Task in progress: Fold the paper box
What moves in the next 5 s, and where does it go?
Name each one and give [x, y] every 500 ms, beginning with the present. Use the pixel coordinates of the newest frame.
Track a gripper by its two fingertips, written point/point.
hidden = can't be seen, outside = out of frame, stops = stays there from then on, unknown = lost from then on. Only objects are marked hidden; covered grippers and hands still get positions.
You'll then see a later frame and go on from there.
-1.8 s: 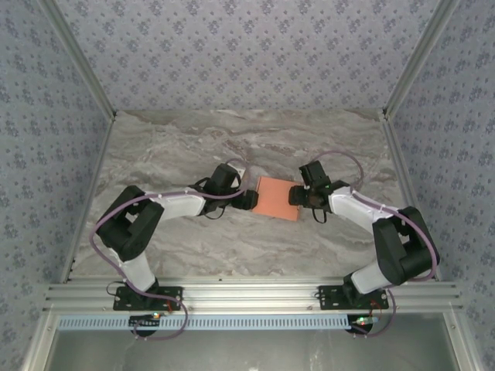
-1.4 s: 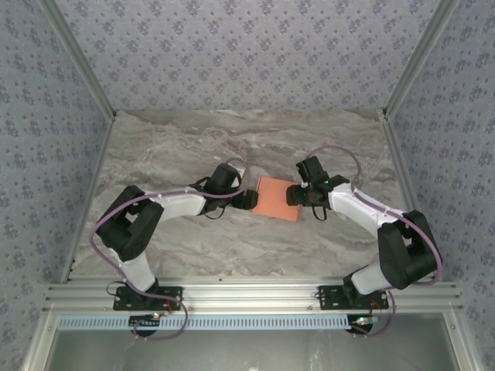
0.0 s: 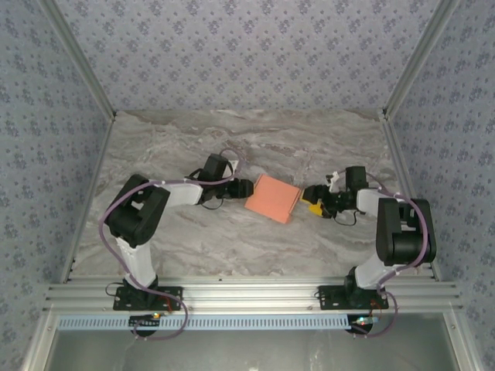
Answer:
orange paper box: [273, 199] [270, 197] [268, 196] [265, 194] [270, 193] [277, 195] [281, 196] [277, 201] [264, 205] [253, 208] [253, 208]
robot's left gripper: [243, 191]/[253, 190] [243, 191]/[252, 190] [240, 189]/[248, 187] [238, 190]/[247, 187] [235, 176]/[251, 190] [264, 183]/[271, 210] [270, 189]/[272, 205] [265, 196]/[266, 208] [254, 188]/[255, 201] [249, 203]/[249, 215] [249, 200]/[251, 218]
robot's right gripper: [300, 198]/[308, 208] [288, 191]/[295, 203] [283, 190]/[292, 203] [277, 193]/[282, 201] [285, 188]/[287, 197] [289, 194]/[292, 205] [287, 192]/[289, 203] [285, 188]/[289, 208] [301, 181]/[311, 199] [299, 187]/[311, 200] [292, 193]/[307, 201]

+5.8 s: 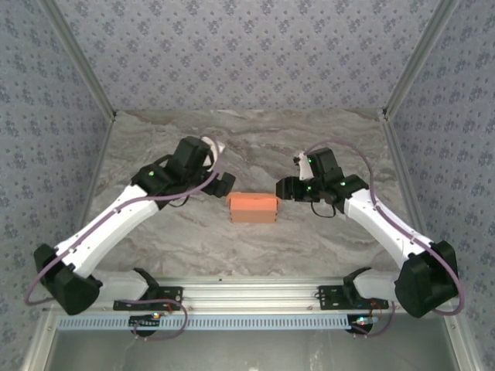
orange paper box: [253, 208] [253, 208] [254, 208] [255, 208] [255, 208] [256, 208] [257, 208] [257, 208] [259, 207] [265, 202] [270, 207]
robot's left gripper: [202, 165]/[229, 179] [212, 195]/[227, 198] [224, 199]/[231, 200] [230, 200]/[231, 200] [231, 199]/[231, 199] [233, 201]/[233, 201] [232, 200]/[232, 200] [231, 200]/[231, 200] [233, 199]/[233, 199] [241, 196]/[241, 196] [242, 194]/[247, 195]
robot's right gripper: [277, 191]/[289, 192] [276, 196]/[285, 196] [276, 198]/[283, 198] [276, 200]/[280, 200] [277, 200]/[280, 200] [276, 206]/[281, 206] [276, 195]/[286, 193] [265, 189]/[269, 189] [272, 197]/[277, 197] [265, 179]/[269, 179] [268, 195]/[271, 195]

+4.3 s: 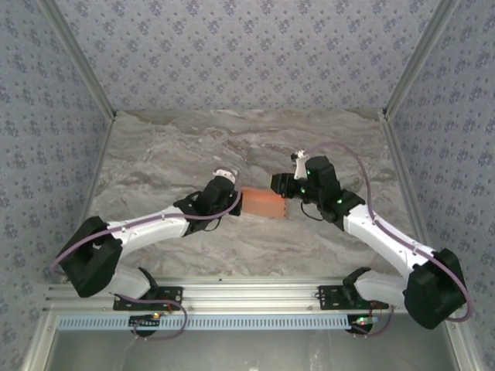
orange paper box: [263, 202] [268, 204] [272, 211] [273, 214] [273, 216] [271, 222] [270, 225] [270, 225] [270, 225] [269, 224] [269, 221]
robot's left gripper: [238, 196]/[238, 196] [242, 195]/[242, 195] [239, 197]/[253, 200] [226, 197]/[245, 200] [224, 201]/[243, 200] [226, 200]/[245, 196] [227, 188]/[246, 186] [228, 187]/[247, 194] [230, 196]/[249, 200] [235, 202]/[253, 204] [237, 210]/[254, 211]
robot's right gripper: [270, 180]/[276, 180] [267, 186]/[270, 186] [271, 196]/[274, 196] [272, 192]/[277, 191] [256, 191]/[259, 190] [262, 207]/[264, 206] [265, 181]/[270, 179] [263, 219]/[272, 192] [271, 231]/[265, 206] [270, 230]/[266, 215] [269, 220]/[267, 213]

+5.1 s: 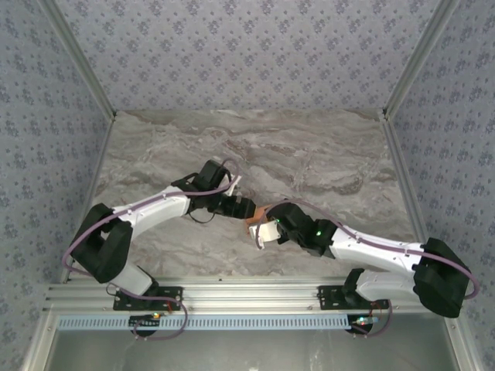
orange paper box: [268, 220] [270, 217] [272, 215] [273, 214] [274, 213] [273, 212] stops
robot's left gripper: [237, 211]/[254, 214] [237, 211]/[253, 214] [241, 208]/[257, 211] [241, 207]/[257, 210] [242, 206]/[258, 209] [242, 205]/[257, 208] [230, 190]/[249, 195] [237, 204]/[255, 209] [239, 203]/[256, 206] [202, 189]/[226, 187] [183, 193]/[208, 187]
robot's right gripper: [269, 220]/[267, 213] [271, 221]/[269, 211] [277, 196]/[283, 184] [278, 188]/[280, 187] [281, 174]/[284, 172] [281, 185]/[285, 183] [279, 185]/[282, 183] [283, 179]/[286, 178] [257, 178]/[261, 173] [255, 190]/[260, 185] [246, 196]/[250, 191]

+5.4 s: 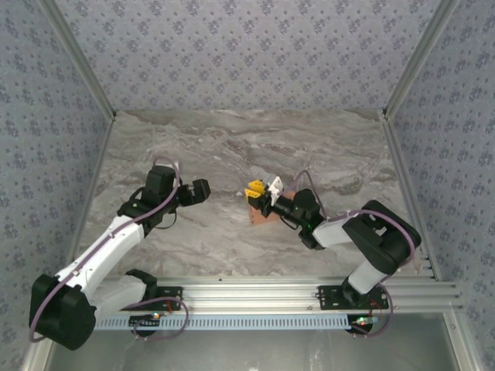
orange paper box: [272, 208] [273, 208] [274, 209] [275, 209] [275, 209] [273, 203] [260, 202] stops
robot's left gripper: [181, 193]/[205, 187] [179, 193]/[204, 186] [180, 193]/[204, 187] [179, 198]/[203, 191] [179, 202]/[203, 194] [181, 207]/[204, 198] [173, 204]/[196, 193] [154, 178]/[182, 171] [147, 190]/[176, 189] [147, 185]/[174, 185] [142, 178]/[168, 176]
robot's right gripper: [245, 190]/[249, 185] [245, 201]/[248, 196] [248, 185]/[255, 174] [260, 201]/[257, 176] [268, 217]/[261, 190] [269, 211]/[268, 196] [250, 212]/[252, 191] [263, 186]/[282, 159] [340, 174]/[371, 176] [332, 189]/[359, 191] [334, 177]/[360, 180]

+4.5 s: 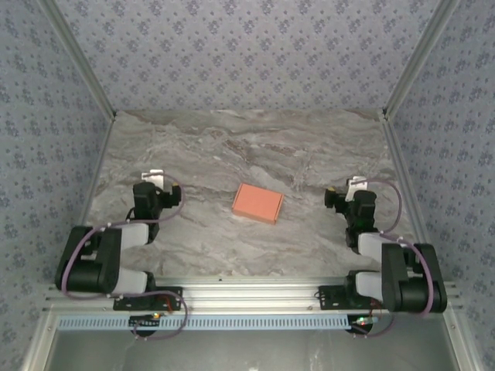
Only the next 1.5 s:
robot's left gripper: [147, 185]/[173, 185] [142, 178]/[168, 176] stops
robot's right gripper: [332, 189]/[359, 191] [334, 177]/[360, 180] [331, 174]/[357, 176] [331, 175]/[357, 177]

